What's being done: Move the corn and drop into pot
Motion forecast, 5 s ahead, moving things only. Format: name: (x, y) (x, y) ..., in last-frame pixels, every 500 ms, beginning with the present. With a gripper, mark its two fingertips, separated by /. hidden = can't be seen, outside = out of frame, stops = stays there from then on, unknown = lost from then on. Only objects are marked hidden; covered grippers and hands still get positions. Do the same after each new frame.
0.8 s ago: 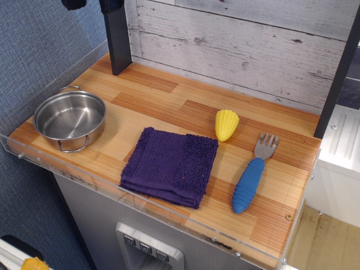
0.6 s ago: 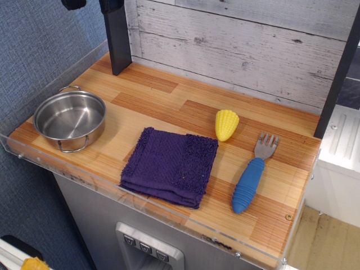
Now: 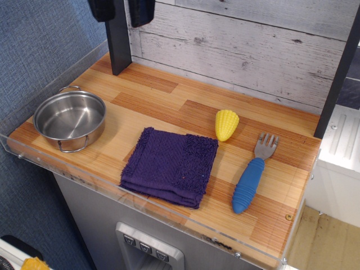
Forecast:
yellow toy corn: (226, 124) (226, 124) (226, 124) (226, 124) (226, 124) (226, 124) (225, 125) (224, 125) (216, 106) (168, 69) (105, 51)
purple folded towel: (170, 167) (170, 167) (170, 167) (170, 167) (170, 167) (170, 167) (170, 167) (170, 167) (166, 170) stops
black robot gripper: (105, 20)/(141, 25) (148, 53)/(188, 65) (165, 79)/(205, 92) (180, 95)/(219, 110) (193, 105)/(231, 120) (207, 115)/(242, 130) (209, 127)/(242, 141) (211, 131)/(237, 144) (203, 113)/(229, 124) (157, 77)/(183, 86) (96, 58)/(121, 66)

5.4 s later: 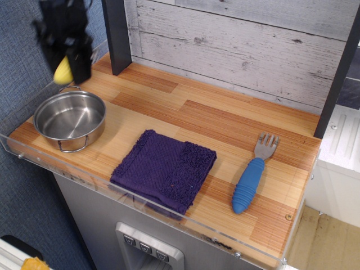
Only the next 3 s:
yellow toy corn: (65, 70) (63, 117) (70, 121) (78, 126) (83, 129) stops
black robot gripper: (58, 74)/(81, 83) (53, 112)/(77, 123) (49, 79)/(77, 89) (46, 47)/(78, 56) (70, 30)/(106, 40) (136, 39)/(176, 50) (136, 12)/(178, 22)

